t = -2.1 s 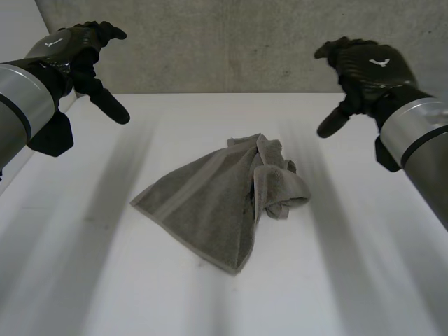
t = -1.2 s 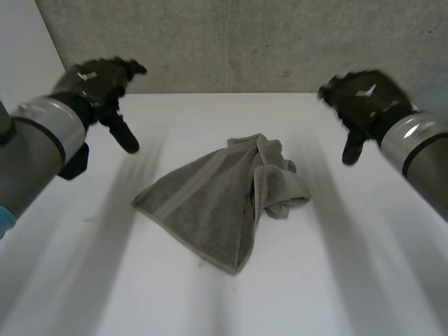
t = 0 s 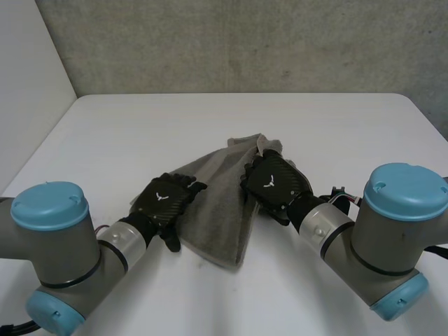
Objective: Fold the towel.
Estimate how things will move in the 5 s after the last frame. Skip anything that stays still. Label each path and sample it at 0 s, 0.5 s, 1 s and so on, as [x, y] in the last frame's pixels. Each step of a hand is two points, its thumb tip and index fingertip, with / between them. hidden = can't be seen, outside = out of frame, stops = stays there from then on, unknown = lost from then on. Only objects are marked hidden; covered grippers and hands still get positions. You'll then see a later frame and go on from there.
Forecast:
gray towel: [227, 195] [227, 195] [227, 193] [229, 183] [245, 178] [265, 181] [250, 143] [222, 93] [214, 161] [209, 201] [209, 201]
left robot hand: [176, 249]/[205, 186] [179, 249]/[209, 187] [181, 250]/[210, 188] [184, 242]/[208, 184] [191, 234]/[209, 190] [185, 220]/[196, 189] [145, 129]/[148, 114] [103, 66]/[102, 50] [107, 166]/[108, 153] [107, 226]/[111, 215] [106, 226]/[110, 216]
right robot hand: [263, 205]/[243, 186] [258, 200]/[242, 188] [259, 189]/[245, 180] [278, 148]/[266, 137] [298, 127]/[286, 121] [315, 125]/[303, 115] [317, 101]/[310, 88] [322, 63]/[313, 40] [307, 159]/[280, 123] [291, 222]/[251, 184] [278, 223]/[246, 200]

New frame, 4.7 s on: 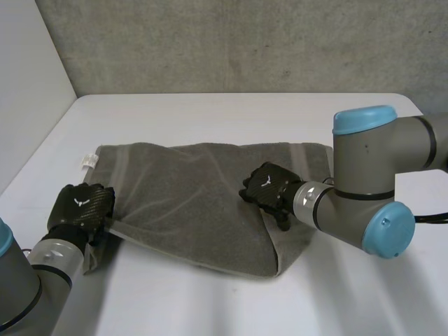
gray towel: [209, 201] [209, 200] [210, 200] [211, 198] [214, 195] [218, 190] [223, 188] [231, 192] [239, 196] [246, 199] [249, 197]
left robot hand: [106, 225]/[111, 214] [106, 227]/[109, 217] [106, 229]/[109, 218] [106, 229]/[109, 218] [108, 229]/[111, 218] [111, 230]/[114, 216] [111, 225]/[115, 211] [102, 201]/[107, 188] [94, 177]/[99, 165] [87, 163]/[93, 151] [90, 185]/[96, 172]
right robot hand: [284, 228]/[243, 196] [274, 220]/[249, 203] [281, 214]/[261, 200] [301, 214]/[282, 200] [327, 208]/[312, 192] [353, 199]/[344, 183] [376, 190]/[371, 172] [386, 175]/[380, 159] [397, 160]/[390, 146] [408, 152]/[399, 139] [419, 170]/[408, 156]

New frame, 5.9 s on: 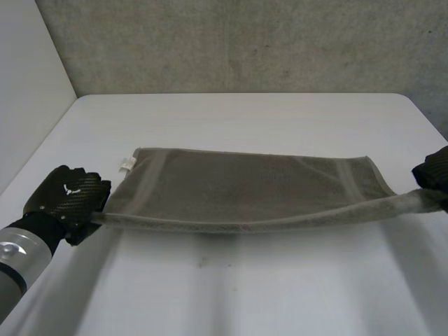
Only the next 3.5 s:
gray towel: [256, 193] [258, 189] [259, 184] stops
left robot hand: [96, 224]/[101, 210] [116, 198]/[129, 172] [137, 173]/[158, 134] [142, 141]/[163, 86] [136, 168]/[155, 105] [129, 198]/[144, 132] [125, 199]/[132, 131] [121, 196]/[128, 127]
right robot hand: [440, 203]/[423, 186] [419, 186]/[404, 158] [399, 169]/[386, 129] [403, 140]/[393, 88] [398, 182]/[384, 125] [405, 212]/[388, 166] [421, 205]/[405, 172] [401, 213]/[386, 176]

